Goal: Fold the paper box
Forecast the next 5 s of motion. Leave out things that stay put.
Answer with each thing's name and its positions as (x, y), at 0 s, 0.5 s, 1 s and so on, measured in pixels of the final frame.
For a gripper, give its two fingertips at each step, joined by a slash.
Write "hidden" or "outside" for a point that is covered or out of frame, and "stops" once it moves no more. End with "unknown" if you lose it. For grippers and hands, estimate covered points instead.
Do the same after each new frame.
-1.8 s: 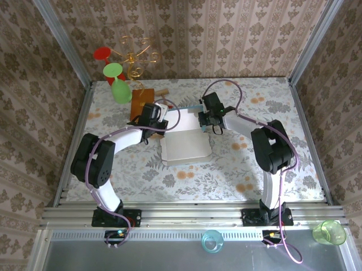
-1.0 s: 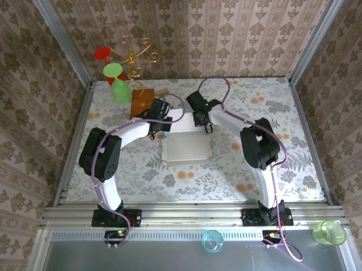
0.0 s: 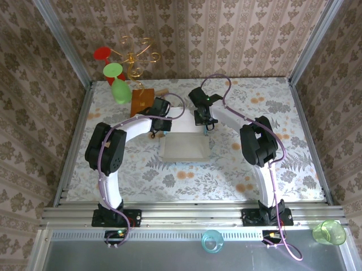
blue and white paper box: (185, 133) (183, 134) (184, 135) (184, 135) (183, 134) (189, 132) (195, 131) (200, 130) (203, 130) (204, 132) (194, 135)
robot's left gripper: (165, 124)/(166, 125) (163, 124)/(164, 124) (158, 124)/(167, 125) (162, 122)/(167, 123) (162, 121)/(162, 121) (159, 121)/(169, 122) (154, 118)/(164, 113) (162, 136)/(175, 129) (166, 138)/(177, 130) (175, 130)/(176, 130) (170, 120)/(170, 120)
robot's right gripper: (206, 121)/(206, 121) (204, 122)/(204, 122) (205, 122)/(205, 122) (204, 121)/(204, 121) (204, 121)/(204, 121) (206, 122)/(206, 122) (221, 129)/(221, 129) (226, 136)/(226, 136) (226, 140)/(226, 140) (224, 145)/(224, 145) (210, 129)/(220, 142)

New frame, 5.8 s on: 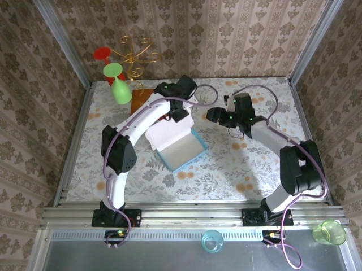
blue and white paper box: (177, 142) (180, 141) (182, 141) (182, 140) (183, 139) (183, 139) (184, 139) (184, 139) (185, 138) (187, 137) (187, 129)
robot's left gripper: (176, 113)/(176, 113) (182, 114)/(182, 114) (183, 112)/(183, 112) (183, 111)/(183, 111) (171, 97)/(180, 105) (141, 122)/(151, 122) (146, 129)/(155, 128) (156, 128)/(160, 128) (158, 125)/(159, 125) (161, 124)/(161, 124) (164, 112)/(164, 112)
robot's right gripper: (207, 115)/(215, 117) (196, 120)/(203, 117) (196, 118)/(199, 116) (196, 119)/(196, 119) (199, 119)/(199, 119) (201, 119)/(201, 119) (201, 119)/(201, 119) (201, 119)/(201, 119) (201, 118)/(201, 118) (202, 117)/(202, 117) (206, 109)/(206, 109)

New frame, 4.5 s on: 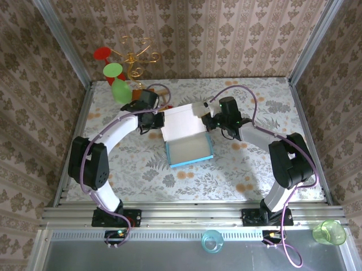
blue and white paper box: (187, 137) (187, 129) (186, 133) (189, 134) (192, 133) (192, 133) (192, 133) (192, 133) (192, 135) (192, 137) (194, 140)
robot's left gripper: (161, 124)/(161, 124) (163, 112)/(164, 112) (164, 116)/(164, 116) (169, 115)/(169, 115) (170, 115)/(170, 115) (169, 116)/(170, 116) (170, 116)/(170, 116) (170, 115)/(170, 115) (169, 118)/(170, 118) (171, 122)/(171, 122) (172, 125)/(172, 125)
robot's right gripper: (202, 117)/(202, 117) (205, 109)/(205, 109) (201, 113)/(207, 113) (212, 95)/(221, 99) (218, 104)/(224, 111) (214, 111)/(218, 119) (213, 112)/(216, 119) (210, 115)/(213, 122) (210, 118)/(212, 124) (210, 121)/(212, 126) (211, 124)/(213, 128)

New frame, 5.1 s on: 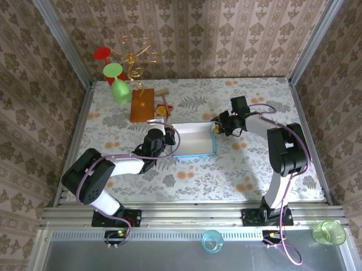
blue and white paper box: (194, 140) (195, 140) (198, 140) (202, 144) (206, 148) (206, 148) (203, 146) (202, 144) stops
robot's left gripper: (172, 126)/(172, 126) (173, 132)/(173, 132) (175, 135)/(175, 135) (178, 138)/(178, 138) (181, 142)/(181, 142) (181, 142)/(181, 142) (175, 147)/(182, 149) (163, 147)/(171, 147) (166, 144)/(172, 141) (178, 147)/(184, 144) (180, 147)/(184, 145)
robot's right gripper: (211, 124)/(213, 128) (212, 128)/(214, 132) (214, 126)/(217, 130) (217, 125)/(223, 134) (231, 122)/(236, 134) (216, 136)/(218, 146) (213, 137)/(213, 137) (214, 142)/(214, 142) (216, 147)/(216, 147) (215, 146)/(218, 152) (227, 128)/(234, 136)

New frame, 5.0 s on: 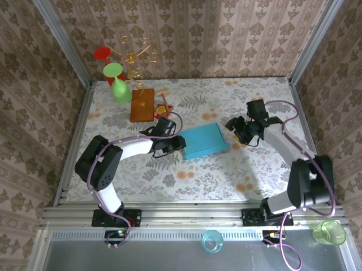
blue and white paper box: (203, 141) (203, 142) (201, 143) (199, 143) (197, 142) (195, 138) (194, 135) (195, 134) (195, 135) (193, 136) (185, 139)
robot's left gripper: (180, 147)/(184, 145) (181, 147)/(184, 146) (181, 146)/(181, 146) (178, 145)/(178, 145) (175, 143)/(175, 142) (175, 142)/(176, 142) (165, 133)/(169, 129) (164, 144)/(166, 134) (177, 144)/(176, 132) (178, 140)/(178, 134) (170, 142)/(170, 137)
robot's right gripper: (227, 128)/(234, 136) (220, 134)/(228, 141) (219, 132)/(226, 140) (209, 133)/(216, 140) (207, 136)/(212, 143) (204, 131)/(207, 136) (206, 129)/(208, 134) (208, 127)/(209, 133) (207, 128)/(209, 134) (207, 129)/(209, 136) (217, 118)/(221, 132)

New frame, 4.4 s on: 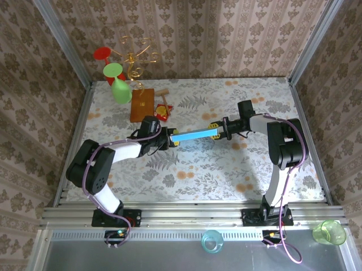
blue and white paper box: (195, 135) (186, 138) (179, 141) (177, 141) stops
robot's left gripper: (178, 140)/(178, 133) (173, 142)/(173, 137) (161, 149)/(160, 143) (159, 150)/(158, 145) stops
robot's right gripper: (207, 129)/(208, 135) (214, 122)/(218, 136) (215, 119)/(220, 123) (205, 128)/(210, 126) (200, 129)/(205, 126) (200, 129)/(204, 127) (198, 128)/(202, 126) (198, 127)/(199, 126) (198, 128)/(198, 128) stops

